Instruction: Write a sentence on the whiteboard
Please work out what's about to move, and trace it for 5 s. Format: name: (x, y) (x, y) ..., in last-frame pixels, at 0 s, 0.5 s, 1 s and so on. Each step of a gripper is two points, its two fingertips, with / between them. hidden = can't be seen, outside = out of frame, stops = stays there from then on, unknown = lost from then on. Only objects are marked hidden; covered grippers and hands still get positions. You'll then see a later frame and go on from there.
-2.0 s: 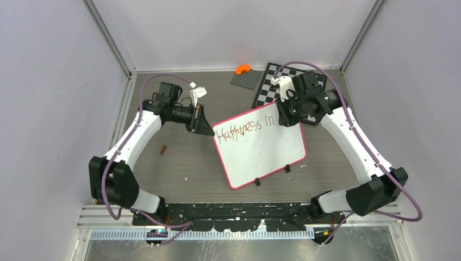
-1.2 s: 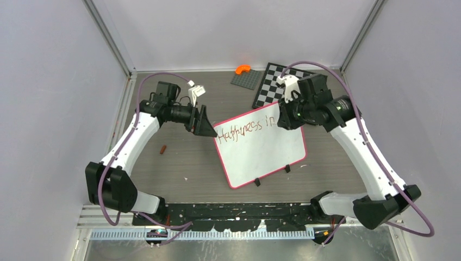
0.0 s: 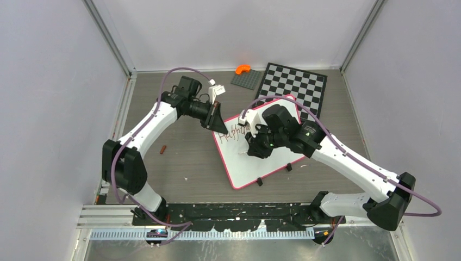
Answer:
pink-framed whiteboard: (261, 141) (259, 136) (254, 125) stops
white marker pen: (250, 152) (255, 151) (257, 144) (249, 143) (240, 142) (236, 141) (234, 141) (234, 138) (234, 137) (233, 145) (236, 143)
robot's left gripper: (227, 131)/(227, 131) (224, 129)/(225, 129) (220, 118)/(221, 119) stops
robot's right gripper: (249, 153)/(250, 151) (255, 151)/(256, 149) (256, 143)/(257, 141) (245, 140)/(246, 138) (237, 142)/(238, 140) (231, 142)/(232, 140) (233, 142)/(234, 140) (233, 138)/(235, 136) (233, 137)/(234, 135) (233, 150)/(234, 148) (238, 140)/(239, 138)

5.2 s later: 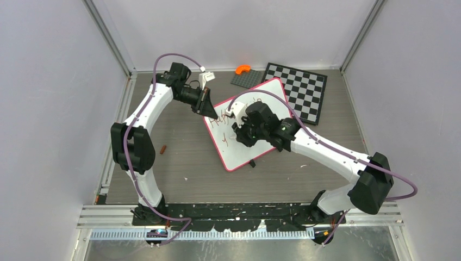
robot's right gripper: (238, 139)/(239, 137) (237, 139)/(238, 137) (239, 143)/(240, 141) (240, 140)/(241, 138) (239, 137)/(240, 136) (240, 136)/(242, 134) (241, 139)/(243, 137) (243, 139)/(245, 137) (244, 134)/(246, 132) (245, 138)/(247, 136) (247, 136)/(249, 134)

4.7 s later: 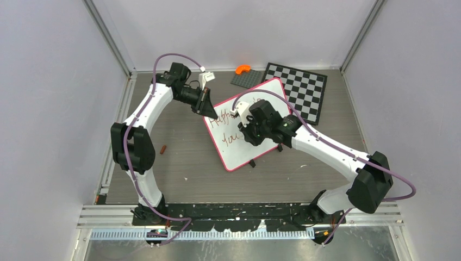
pink-framed whiteboard: (251, 124) (251, 124) (252, 124) (252, 125) (252, 125) (252, 125) (257, 131) stops
white marker pen: (246, 138) (247, 134) (248, 136) (248, 138) (249, 136) (251, 132) (256, 133) (261, 135) (262, 137) (265, 139) (268, 137)
robot's left gripper: (217, 117)/(217, 117) (218, 117)/(219, 118) (219, 117)/(219, 118) (219, 117)/(219, 118) (219, 118)/(219, 118) (219, 118)/(219, 118) (223, 121)/(223, 122) stops
robot's right gripper: (247, 139)/(248, 137) (247, 135)/(248, 133) (246, 132)/(247, 131) (249, 138)/(251, 137) (248, 136)/(249, 134) (250, 132)/(252, 130) (253, 135)/(254, 133) (259, 139)/(261, 138) (258, 137)/(259, 136) (264, 141)/(265, 140) (268, 137)/(269, 135)

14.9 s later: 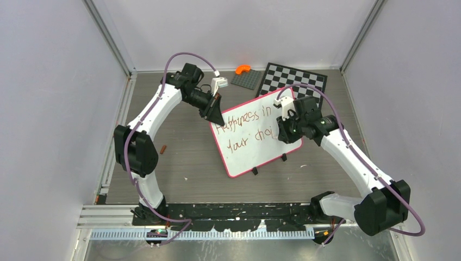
white marker pen: (282, 137) (284, 132) (285, 129) (283, 128) (284, 130) (286, 131) (289, 129) (288, 128) (288, 131) (289, 131) (293, 128)
robot's right gripper: (280, 138)/(282, 137) (282, 135)/(284, 134) (284, 129)/(286, 128) (282, 129)/(284, 128) (283, 134)/(285, 132) (285, 132)/(287, 131) (288, 129)/(290, 128) (285, 129)/(287, 128) (287, 132)/(289, 131) (289, 132)/(291, 131) (291, 129)/(293, 128)

